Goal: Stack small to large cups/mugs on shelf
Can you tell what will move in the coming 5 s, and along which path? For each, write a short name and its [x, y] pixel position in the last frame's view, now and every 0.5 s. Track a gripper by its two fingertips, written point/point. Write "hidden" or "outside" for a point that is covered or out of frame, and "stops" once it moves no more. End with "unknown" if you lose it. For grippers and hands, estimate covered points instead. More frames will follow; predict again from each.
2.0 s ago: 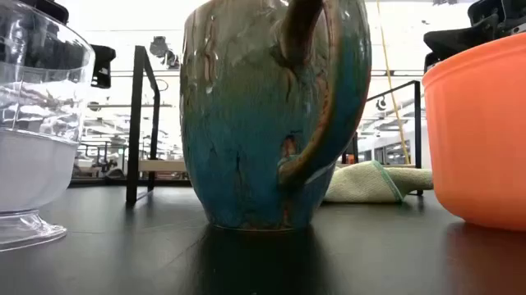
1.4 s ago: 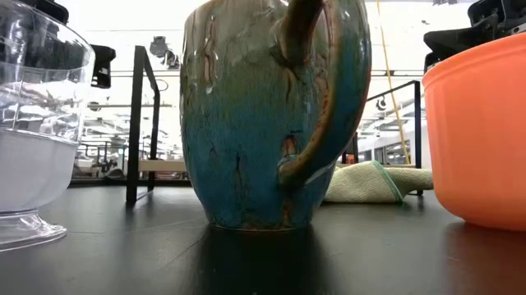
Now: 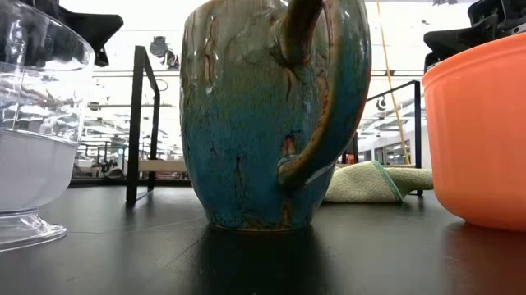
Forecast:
left gripper: [0, 66]/[37, 67] [0, 68]/[36, 69] [0, 71]/[35, 71] [0, 70]/[34, 69] [0, 67]/[32, 65] [0, 64]/[31, 61] [0, 63]/[31, 60] [0, 61]/[31, 58] stops

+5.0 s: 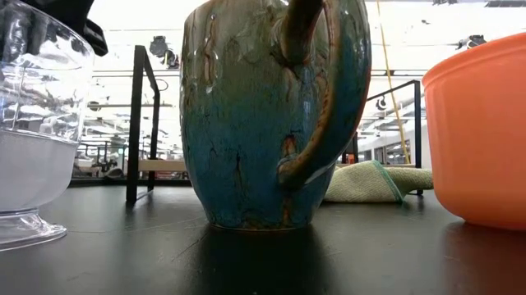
blue-green ceramic mug: [274, 107] [274, 107] [274, 107] [279, 104] [293, 98] [268, 98] [267, 45] [273, 31] [280, 16] [286, 2] [288, 12]
left gripper: [0, 59]/[31, 54] [0, 59]/[31, 54] [0, 59]/[31, 54] [0, 59]/[31, 55] [0, 61]/[31, 57] [0, 61]/[31, 57] [0, 62]/[31, 59] [0, 64]/[31, 62] [0, 66]/[31, 64] [0, 67]/[31, 67] [0, 69]/[31, 69]
right gripper: outside outside [275, 20]/[329, 25] [294, 39]/[322, 43] [308, 45]/[316, 49] [284, 49]/[292, 53] [284, 0]/[292, 4] outside outside outside outside

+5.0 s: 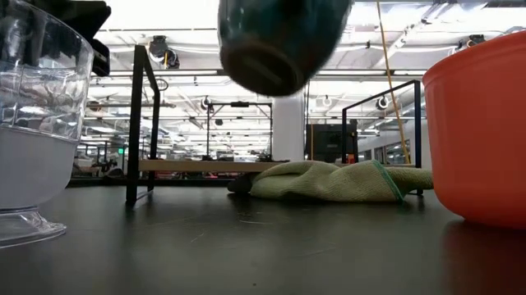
blue-green ceramic mug: [288, 12] [295, 21] [305, 24] [307, 23] [307, 23] [306, 22] [305, 22] [304, 21] stops

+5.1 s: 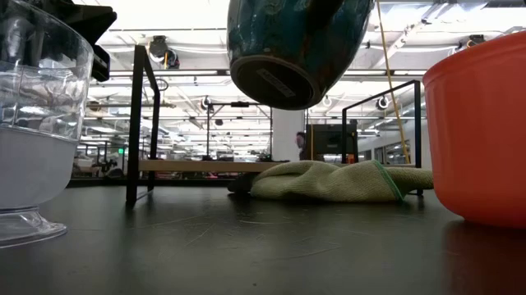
blue-green ceramic mug: [301, 19] [304, 17] [302, 39] [315, 59] [333, 76] [350, 93] [346, 100] [338, 105] [329, 109] stops
orange plastic cup: [491, 131] [491, 131] [491, 131] [495, 131] [499, 132] [504, 132] stops
right gripper: outside outside [316, 8]/[325, 12] [325, 20]/[334, 24] [336, 35]/[345, 39] [347, 50]/[357, 54] [341, 51]/[361, 55] [330, 48]/[363, 52] [319, 46]/[365, 50] [362, 53]/[408, 55] [420, 62]/[461, 61]

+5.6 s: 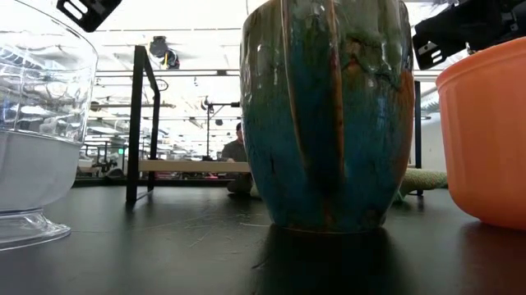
clear plastic footed cup: [33, 121] [33, 121] [33, 121] [33, 121] [33, 121] [8, 105] hidden hidden hidden hidden [214, 100]
left gripper: outside outside [16, 22]/[80, 77] [20, 70]/[74, 109] [26, 93]/[69, 117] [33, 97]/[49, 105] outside outside outside outside [216, 94]/[220, 96]
right gripper: [489, 74]/[524, 70] [490, 80]/[524, 76] [491, 86]/[524, 82] stops

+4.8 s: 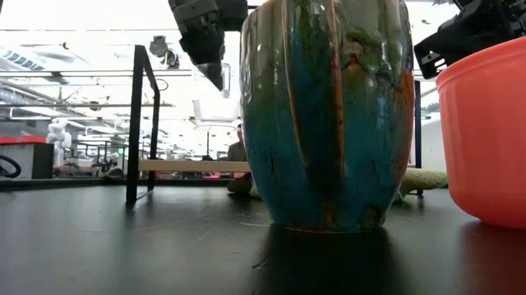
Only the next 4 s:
clear plastic footed cup: [216, 95] [212, 105] [209, 122] [209, 128] [205, 128] stops
left gripper: [219, 88]/[222, 91] [214, 99]/[217, 101] [211, 116]/[214, 117] [210, 122]/[214, 123] [205, 126]/[210, 128] [215, 106]/[221, 109] [230, 51]/[239, 55] [225, 5]/[230, 8] outside

